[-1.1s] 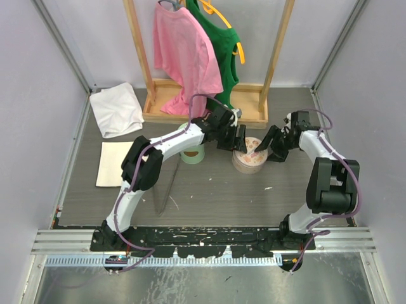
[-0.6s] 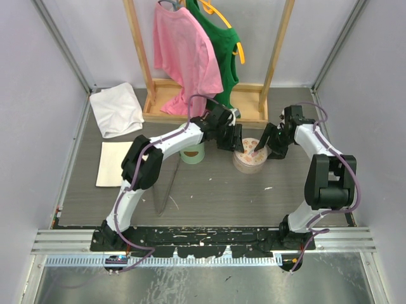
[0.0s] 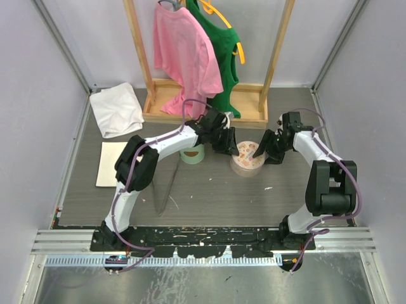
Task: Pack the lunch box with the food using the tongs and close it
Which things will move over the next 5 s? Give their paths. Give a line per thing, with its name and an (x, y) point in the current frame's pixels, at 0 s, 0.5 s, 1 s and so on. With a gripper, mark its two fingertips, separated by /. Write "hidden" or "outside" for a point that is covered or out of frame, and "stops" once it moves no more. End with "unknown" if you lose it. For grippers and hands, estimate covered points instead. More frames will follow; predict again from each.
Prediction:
round pink lunch box with patterned lid: (247, 159) (242, 176) (240, 186) (239, 187) (237, 188) (235, 188) (235, 187) stops
robot's left gripper: (232, 155)/(238, 155) (226, 171)/(233, 171) (219, 178)/(230, 180) (217, 188)/(229, 189) (219, 189)/(227, 190) (216, 184)/(228, 185) (220, 177)/(229, 178) (212, 181)/(226, 182) (215, 186)/(223, 187) (212, 186)/(221, 187) (201, 170)/(217, 173)
robot's right gripper: (253, 157)/(264, 163) (250, 171)/(261, 177) (249, 171)/(261, 177) (248, 183)/(258, 190) (245, 185)/(254, 190) (246, 177)/(255, 182) (242, 173)/(250, 177) (244, 174)/(256, 179) (243, 193)/(248, 197) (242, 192)/(247, 196) (252, 167)/(261, 172)

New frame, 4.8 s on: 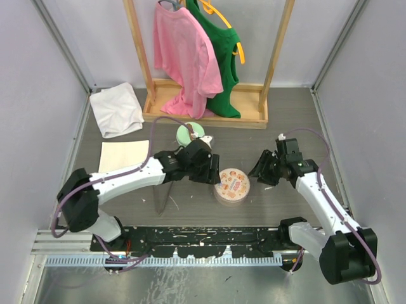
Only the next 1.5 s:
robot's left gripper: (206, 178)/(219, 180) (168, 152)/(191, 154) (119, 143)/(145, 141) (77, 142)/(103, 129)
robot's right gripper: (249, 175)/(257, 180) (264, 146)/(281, 154) (273, 136)/(295, 144) (286, 106)/(314, 112)

